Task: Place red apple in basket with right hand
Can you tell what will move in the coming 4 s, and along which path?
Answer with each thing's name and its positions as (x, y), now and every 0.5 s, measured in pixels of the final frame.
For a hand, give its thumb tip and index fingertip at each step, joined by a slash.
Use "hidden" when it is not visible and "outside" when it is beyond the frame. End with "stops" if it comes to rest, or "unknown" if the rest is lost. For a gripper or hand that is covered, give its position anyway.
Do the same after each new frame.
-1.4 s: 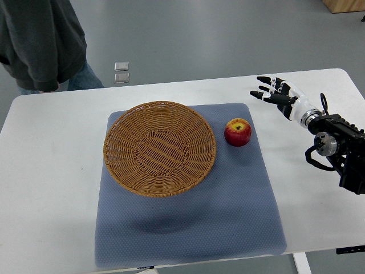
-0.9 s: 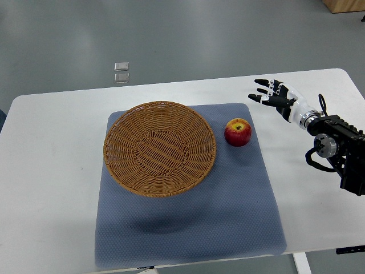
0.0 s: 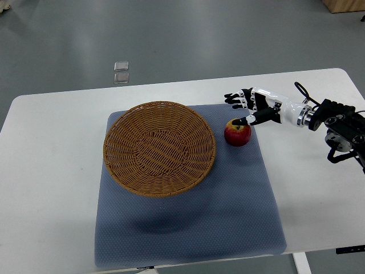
red apple: (238, 132) (238, 132) (238, 136) (238, 136) (217, 112) (193, 118) (169, 150) (186, 147) (178, 141)
white and black robot hand: (233, 122)/(225, 100) (236, 137)/(226, 116) (235, 148)/(226, 126) (235, 148)/(226, 127) (214, 125)/(204, 102) (191, 132)/(178, 111) (170, 165)/(153, 147) (166, 153)/(146, 136) (183, 106)/(175, 82)

